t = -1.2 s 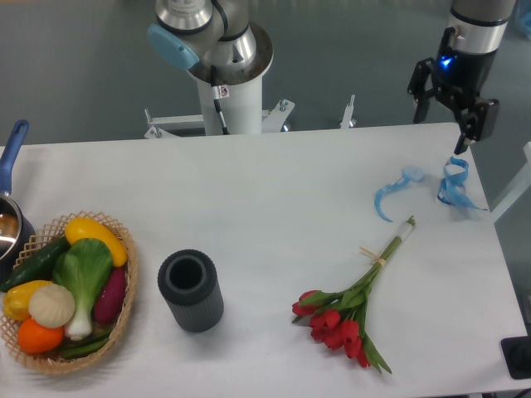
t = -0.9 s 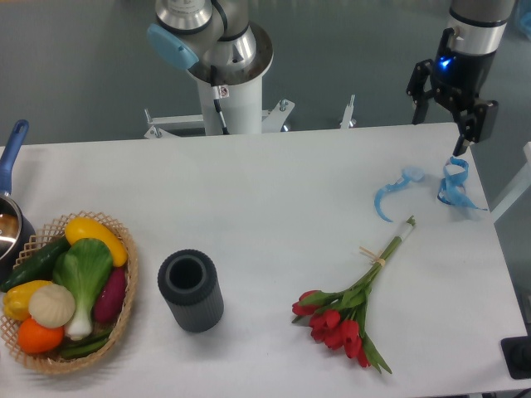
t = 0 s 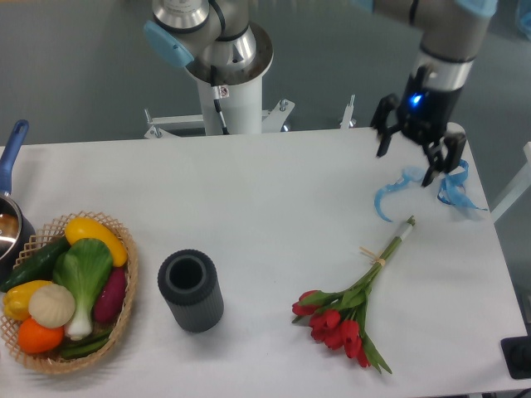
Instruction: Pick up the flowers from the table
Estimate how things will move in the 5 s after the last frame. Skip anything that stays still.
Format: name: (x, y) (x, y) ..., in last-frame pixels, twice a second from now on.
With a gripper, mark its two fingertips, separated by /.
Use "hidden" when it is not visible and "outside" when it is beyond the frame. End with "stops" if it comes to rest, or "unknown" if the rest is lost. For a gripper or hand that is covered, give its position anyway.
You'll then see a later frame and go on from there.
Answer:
red tulip bouquet: (352, 305) (352, 305) (352, 305) (352, 305) (352, 305) (352, 305) (353, 306) (353, 306) (340, 289) (325, 250) (351, 225)
gripper: (427, 180)/(385, 154) (371, 244)/(332, 216) (364, 283)/(326, 256) (376, 308)/(337, 281) (375, 311)/(337, 285) (378, 309)/(340, 283) (364, 306)/(342, 290) (364, 302)/(353, 296) (358, 287)/(344, 281) (332, 259)/(315, 253) (356, 239)/(339, 232)

